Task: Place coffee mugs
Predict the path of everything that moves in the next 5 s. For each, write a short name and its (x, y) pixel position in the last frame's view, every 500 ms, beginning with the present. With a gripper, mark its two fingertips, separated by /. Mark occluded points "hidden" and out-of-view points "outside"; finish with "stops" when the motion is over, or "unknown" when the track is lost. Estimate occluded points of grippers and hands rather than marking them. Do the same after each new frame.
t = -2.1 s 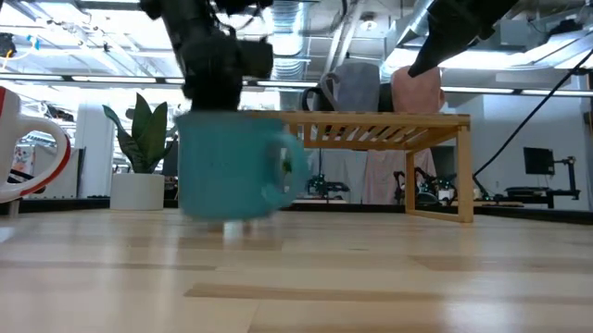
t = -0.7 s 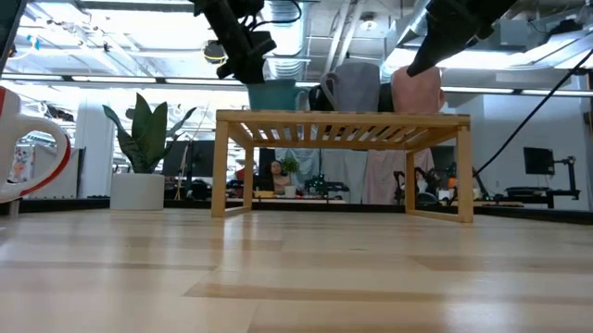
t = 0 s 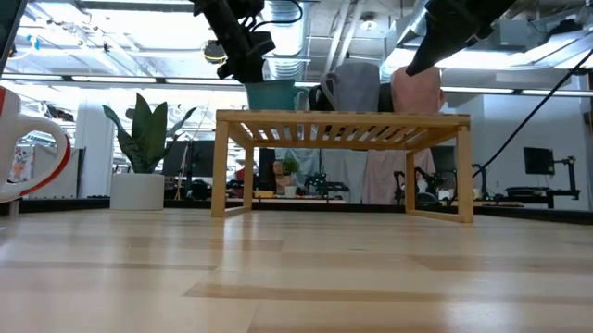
robot's left gripper: (263, 94)/(264, 94) (267, 92)/(268, 91) (264, 92)/(270, 90) (261, 95)/(267, 93) (264, 84)/(270, 81) (255, 91)/(260, 89) (255, 91)/(260, 89) (260, 84)/(260, 84) (260, 82)/(260, 82) (264, 89)/(264, 89) (267, 95)/(270, 93)

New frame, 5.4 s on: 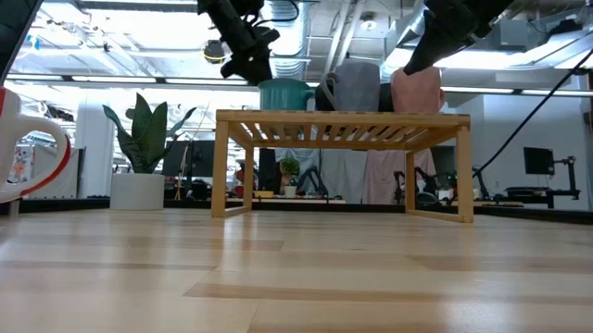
robot's left gripper: (268, 89)/(273, 86) (268, 61)/(272, 56) (231, 29)/(228, 20) (190, 22)/(181, 13) (193, 30)/(184, 22) (193, 33)/(185, 26) (192, 40)/(184, 33) (181, 20)/(168, 14) (119, 45)/(96, 38) (64, 65)/(5, 54) (21, 130)/outside

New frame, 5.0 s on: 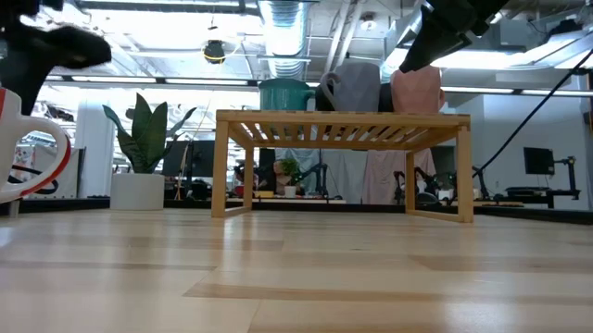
red mug with white handle: (11, 145) (10, 147) (83, 61) (194, 39) (267, 52) (275, 72) (278, 74) (282, 77) (286, 79) stops
robot's left gripper: (21, 130)/outside (28, 148)/outside (101, 71)/(100, 71) outside (279, 55)/(279, 55) (282, 66)/(282, 66) (288, 74)/(285, 74) (301, 68)/(293, 72) (293, 31)/(288, 37) outside outside

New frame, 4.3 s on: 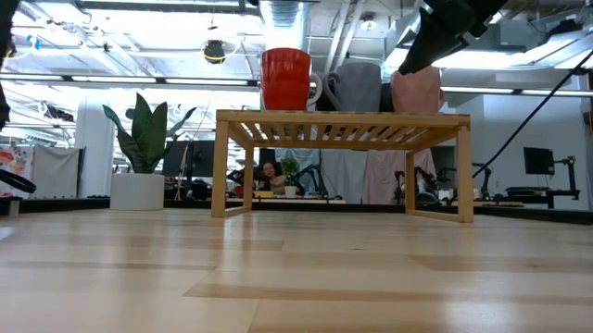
robot's left gripper: (259, 6)/(256, 3) outside (191, 7)/(191, 7) (169, 12)/(169, 12) (147, 35)/(147, 35) (138, 52)/(138, 52) (136, 58)/(136, 58) (135, 59)/(135, 59) (136, 64)/(136, 64) (135, 72)/(134, 72) (135, 82)/(135, 82)
robot's right gripper: (401, 71)/(411, 69) (401, 71)/(410, 69) (401, 71)/(410, 69) (401, 70)/(410, 68) (401, 70)/(410, 68) (404, 72)/(413, 69) (429, 67)/(436, 66) (444, 77)/(446, 82) (458, 76)/(457, 77) (477, 86)/(477, 86) (491, 68)/(491, 69)

